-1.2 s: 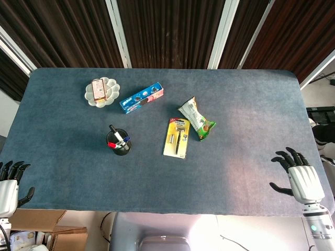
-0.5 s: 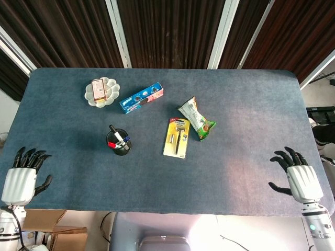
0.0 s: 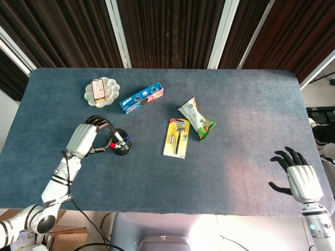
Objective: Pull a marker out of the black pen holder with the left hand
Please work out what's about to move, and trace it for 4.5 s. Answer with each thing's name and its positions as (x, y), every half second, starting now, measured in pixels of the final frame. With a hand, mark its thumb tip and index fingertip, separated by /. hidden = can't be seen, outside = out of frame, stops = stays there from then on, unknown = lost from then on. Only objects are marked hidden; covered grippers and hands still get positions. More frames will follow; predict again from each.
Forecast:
blue-capped white marker: (122, 142) (122, 142) (122, 142) (122, 142) (122, 141) (120, 143) (133, 151) (139, 149) (136, 148) (132, 150)
left robot hand: (111, 140)/(116, 133) (124, 140)/(126, 133) (125, 142)/(129, 136) (124, 142)/(128, 136) (124, 144)/(126, 136) (119, 145)/(120, 138) (135, 155)/(136, 148) (143, 152)/(148, 142) (115, 150)/(118, 133) (76, 151)/(76, 126)

